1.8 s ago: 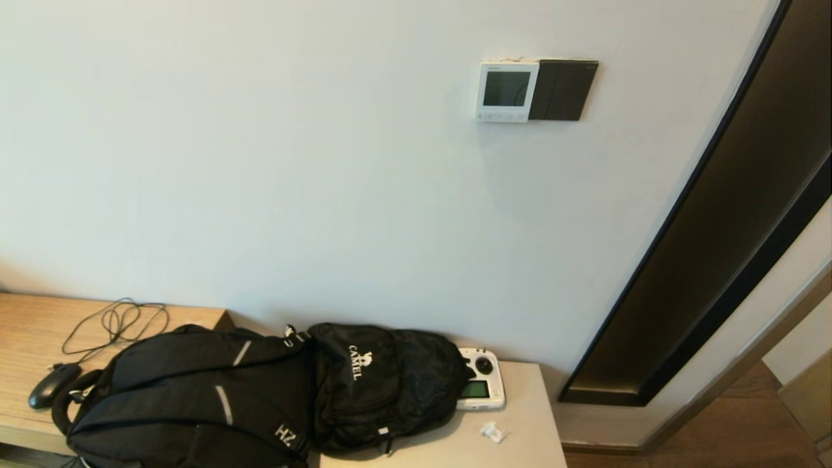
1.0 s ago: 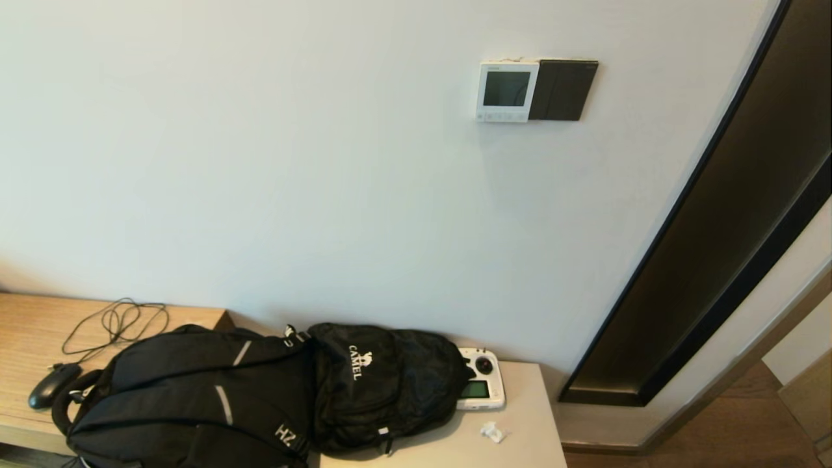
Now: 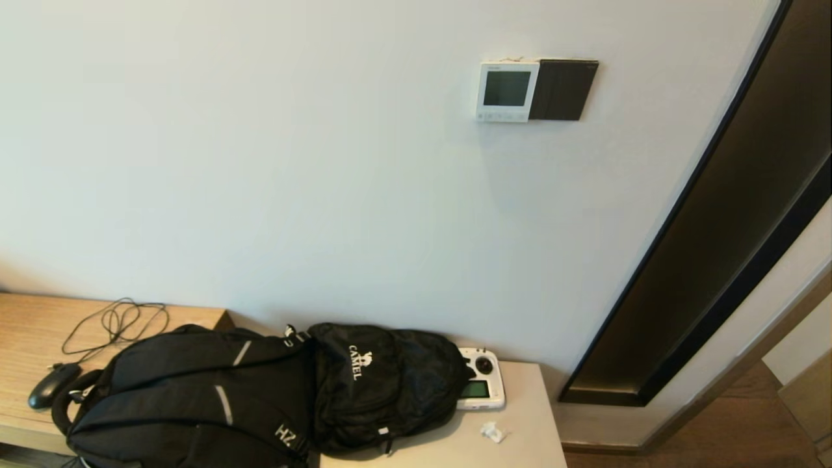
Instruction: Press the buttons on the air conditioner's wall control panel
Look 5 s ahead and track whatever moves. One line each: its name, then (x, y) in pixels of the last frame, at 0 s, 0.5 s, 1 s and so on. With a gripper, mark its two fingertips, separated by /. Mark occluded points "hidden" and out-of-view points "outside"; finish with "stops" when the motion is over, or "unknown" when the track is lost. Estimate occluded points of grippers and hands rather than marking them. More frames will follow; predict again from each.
robot's right gripper: outside (747, 94)/(750, 94) (572, 82)/(575, 82) (517, 119)/(519, 119) (516, 122)/(518, 122) (525, 110)/(527, 110) (523, 112)/(525, 112) (525, 115)/(527, 115) (525, 115)/(527, 115) (513, 115)/(515, 115) (504, 104)/(506, 104)

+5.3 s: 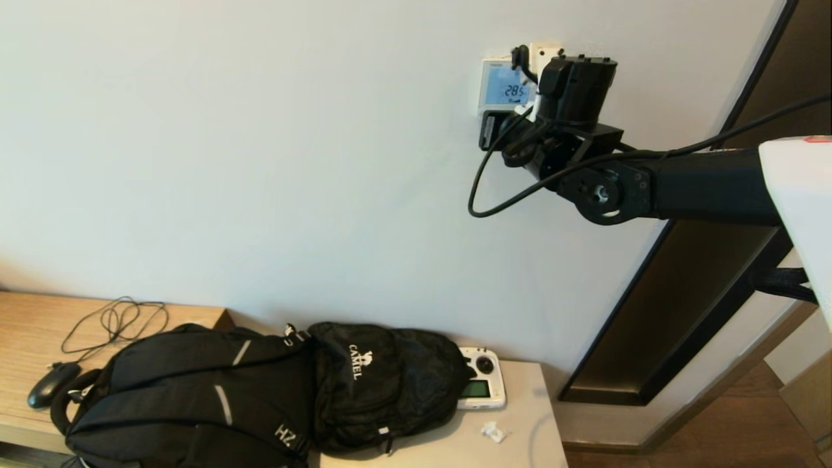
robot's right gripper: (501, 110)/(503, 110) (498, 113)/(500, 113) (499, 113)/(501, 113) (499, 113)/(501, 113) (498, 113)/(500, 113) (499, 114)/(501, 114) (500, 114)/(502, 114) (502, 112)/(504, 112) (505, 96)/(507, 96) (522, 67)/(524, 68) (578, 45)/(581, 45)

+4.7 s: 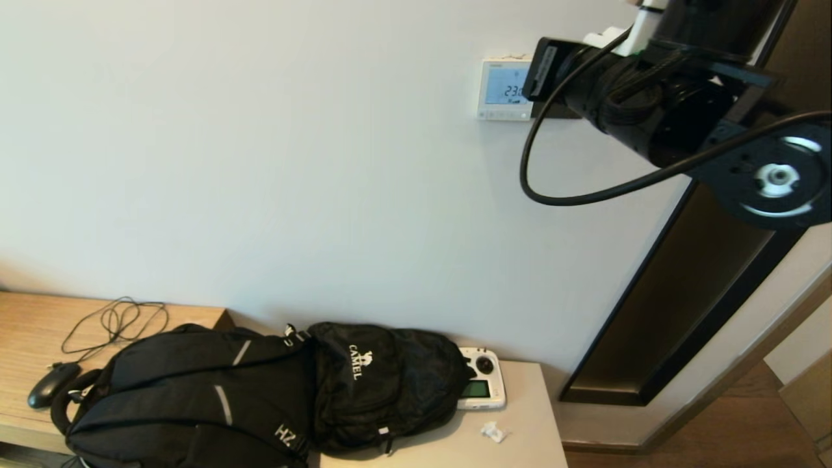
robot's right gripper: (542, 48)/(544, 48) (653, 57)/(656, 57) (781, 241)/(784, 241) (808, 416)/(810, 415) outside outside stops

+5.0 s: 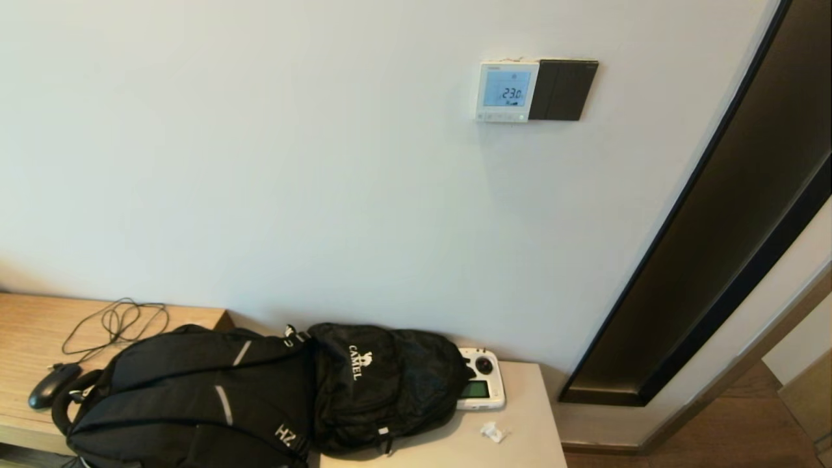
robot's right gripper: outside outside outside outside outside (737, 101)/(741, 101) (612, 92)/(615, 92) (564, 72)/(566, 73) (540, 92)/(542, 92) (530, 104)/(532, 104) (524, 113)/(526, 113)

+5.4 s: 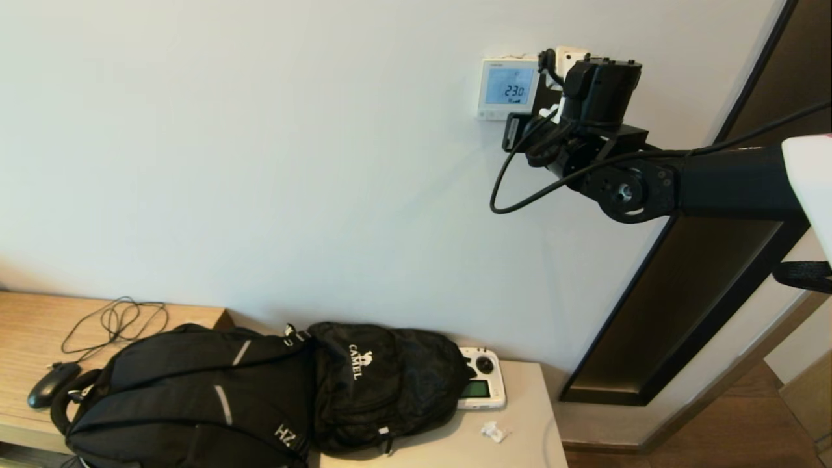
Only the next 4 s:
robot's right gripper: (524, 113)/(526, 113) (524, 115)/(526, 115) (525, 122)/(527, 122) (584, 111)/(586, 111) (757, 198)/(760, 198) outside outside outside outside

